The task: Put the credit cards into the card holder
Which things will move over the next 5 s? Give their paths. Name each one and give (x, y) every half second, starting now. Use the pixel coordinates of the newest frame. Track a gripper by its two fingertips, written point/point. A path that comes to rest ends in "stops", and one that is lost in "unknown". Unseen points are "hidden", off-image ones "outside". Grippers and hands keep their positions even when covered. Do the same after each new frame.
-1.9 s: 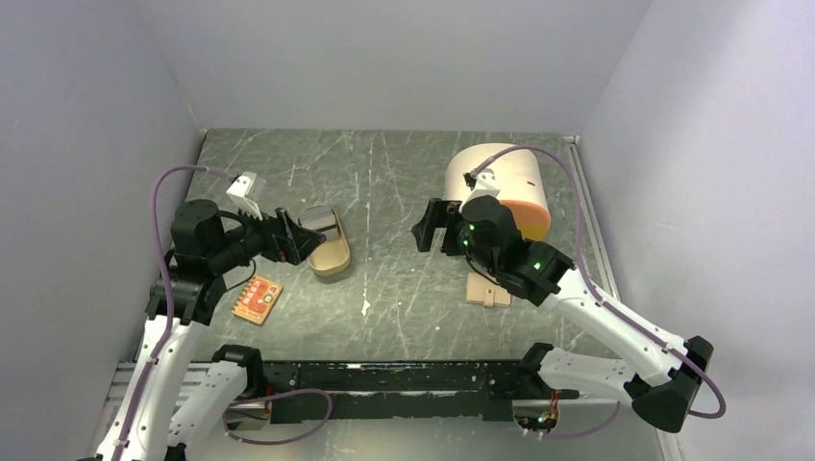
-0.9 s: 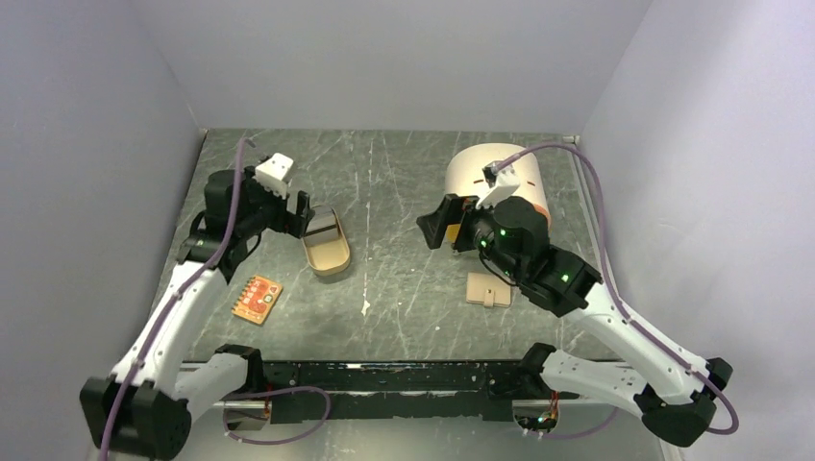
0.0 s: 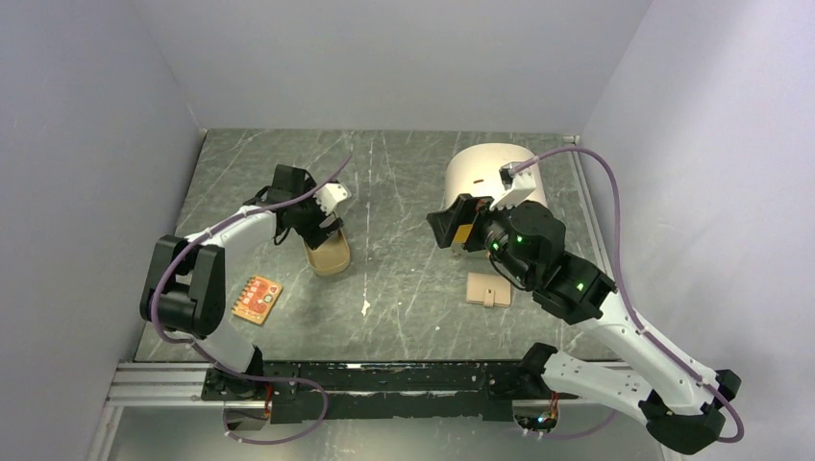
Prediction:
robot's left gripper: (310, 212)/(328, 238) (307, 204)/(324, 232) (310, 207)/(326, 236) (306, 207)/(321, 236) (303, 202)/(317, 228) stops

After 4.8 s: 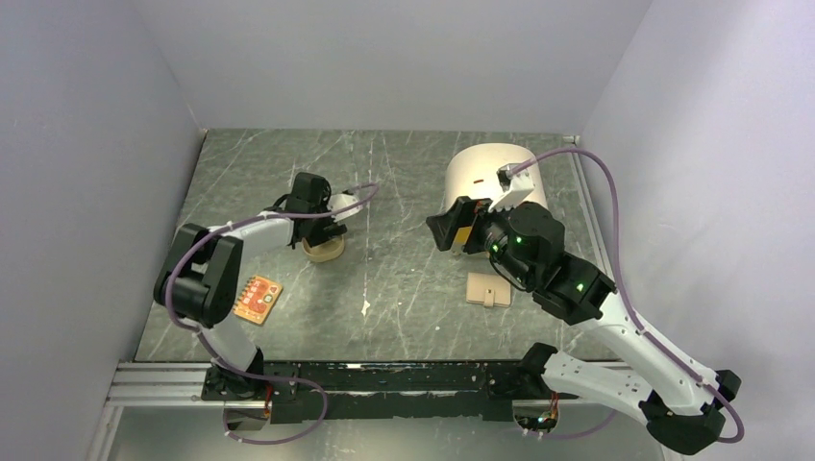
tan oval tray of cards: (322, 230) (320, 226) (318, 223) (318, 222) (317, 222) (317, 222) (317, 222) (323, 225) (336, 234) (345, 238) (345, 238)
robot's left gripper: (305, 202)/(319, 232) (309, 198)/(319, 218) (307, 199)/(313, 211) (299, 187)/(314, 206) (261, 170)/(288, 174) (269, 194)/(279, 189) (288, 192)/(295, 188) (298, 201)/(305, 196) (307, 221)/(315, 216) (304, 234)/(319, 228) (301, 197)/(324, 201)
robot's right gripper: (429, 217)/(466, 213) (433, 218)/(469, 213) (432, 218)/(469, 214) (430, 220)/(466, 215) (423, 223)/(457, 222) (427, 225)/(461, 223) (428, 225)/(461, 223) (430, 227)/(464, 225) (436, 233)/(469, 231) stops

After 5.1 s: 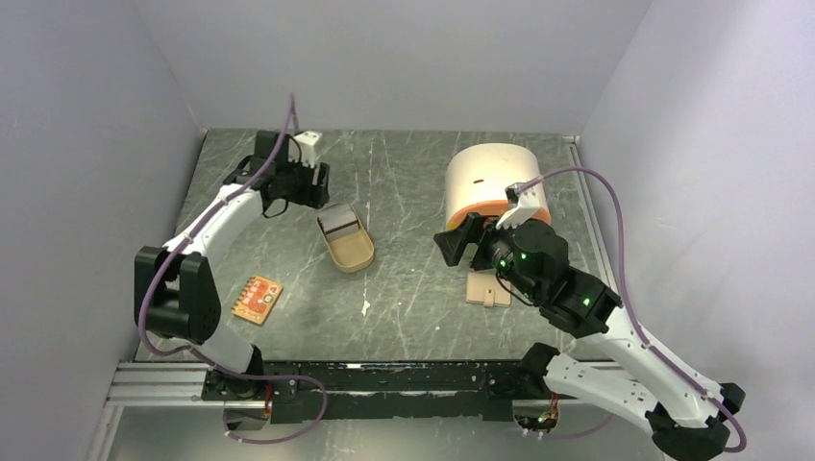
tan oval tray of cards: (345, 238) (345, 238) (345, 238) (343, 234) (341, 229) (342, 229) (342, 229) (340, 227) (337, 224) stops
robot's left gripper: (307, 193)/(330, 200) (339, 208)/(358, 227) (330, 210)/(350, 234) (323, 204)/(341, 227) (325, 202)/(335, 214) (334, 216)/(342, 224) (324, 202)/(344, 225) (317, 202)/(332, 223) (324, 208)/(325, 209) (327, 215)/(329, 217) (326, 213)/(334, 221)

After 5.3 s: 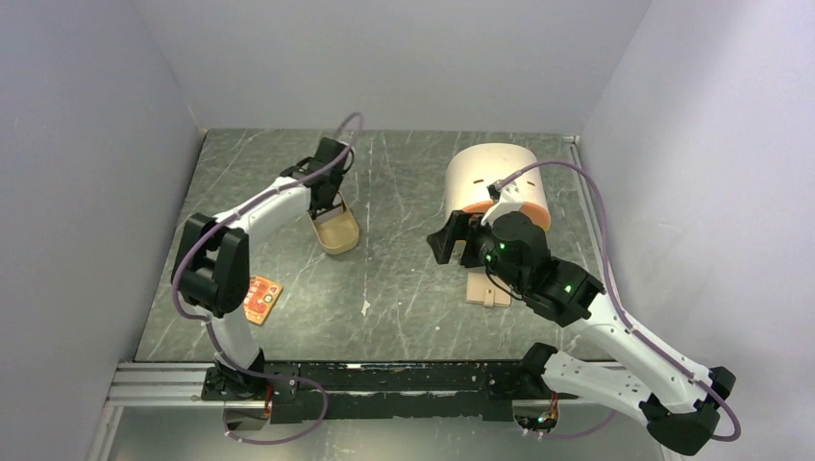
tan oval tray of cards: (334, 222) (334, 222) (334, 222) (331, 223) (334, 223) (345, 231) (374, 267) (377, 275) stops
robot's left gripper: (314, 197)/(321, 200) (315, 224)/(324, 224) (316, 228)/(327, 227) (308, 219)/(318, 217) (312, 233)/(316, 233) (329, 238)/(330, 238) (355, 271)/(356, 271) (342, 252)/(361, 254) (316, 241)/(328, 237) (326, 267)/(335, 262) (329, 271)/(337, 266)
robot's right gripper: (430, 236)/(465, 235) (429, 237)/(464, 235) (431, 236)/(466, 234) (430, 236)/(465, 235) (430, 236)/(465, 234) (429, 236)/(465, 234) (425, 237)/(460, 234) (397, 249)/(430, 239) (360, 265)/(387, 245) (359, 285)/(380, 252) (362, 303)/(375, 268)

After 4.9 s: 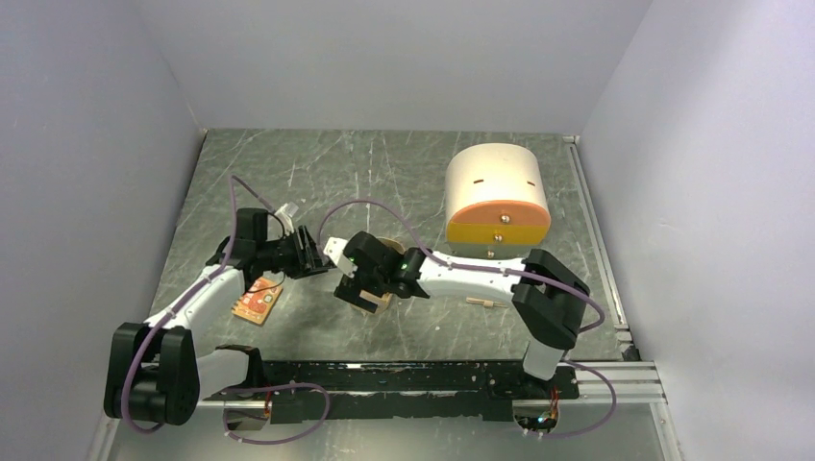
tan oval tray of cards: (376, 276) (376, 276) (376, 276) (376, 276) (376, 275) (380, 270) (384, 266) stops
robot's left gripper: (328, 269)/(336, 264) (334, 277)/(342, 272) (346, 282)/(354, 278) (348, 282)/(355, 278) (350, 287)/(358, 283) (352, 291)/(359, 288) (356, 288)/(361, 285) (359, 284)/(364, 281) (354, 257)/(362, 255) (357, 237)/(364, 246) (367, 232)/(363, 240)
robot's right gripper: (361, 298)/(375, 264) (366, 296)/(379, 262) (372, 272)/(387, 244) (379, 262)/(395, 239) (379, 267)/(396, 237) (382, 258)/(395, 237) (386, 251)/(391, 242) (388, 246)/(388, 245) (388, 246)/(388, 246) (400, 240)/(400, 239) (385, 241)/(385, 241)

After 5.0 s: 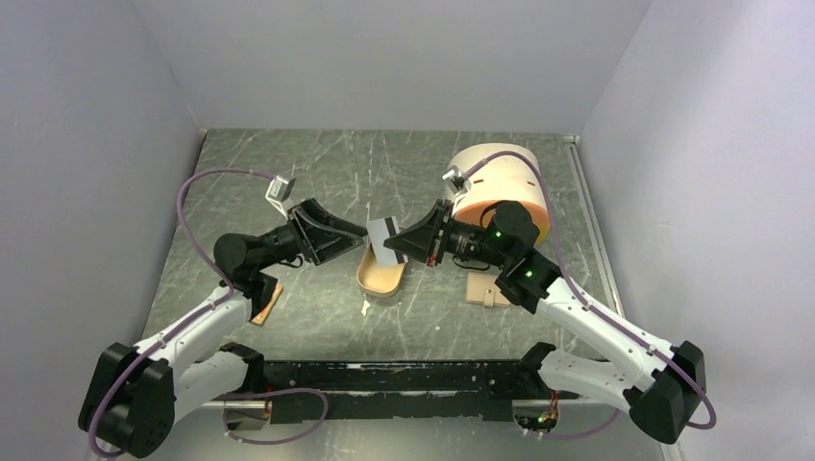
grey credit card with black stripe: (386, 242) (378, 247) (373, 246) (361, 240) (346, 251) (343, 255) (345, 261) (354, 277) (354, 287) (353, 294) (359, 293)
beige card holder wallet: (489, 289) (489, 289) (489, 289) (489, 289) (489, 289) (489, 289) hidden (426, 305) (422, 313) stops
robot's left gripper: (367, 232)/(362, 240) (374, 237)/(371, 241) (376, 240)/(376, 240) (353, 233)/(353, 233) (342, 242)/(343, 242) (342, 245)/(343, 246) (343, 247)/(344, 247) (356, 266)/(356, 266) (356, 276)/(357, 276) (356, 283)/(356, 283) (362, 282)/(363, 282)
robot's right gripper: (385, 241)/(385, 241) (376, 248)/(376, 248) (379, 252)/(394, 249) (456, 278)/(471, 293) (490, 287)/(500, 304) (489, 288)/(499, 304) (494, 294)/(494, 294) (436, 303)/(437, 303) (412, 298)/(427, 297) (419, 309)/(431, 308) (427, 305)/(427, 305)

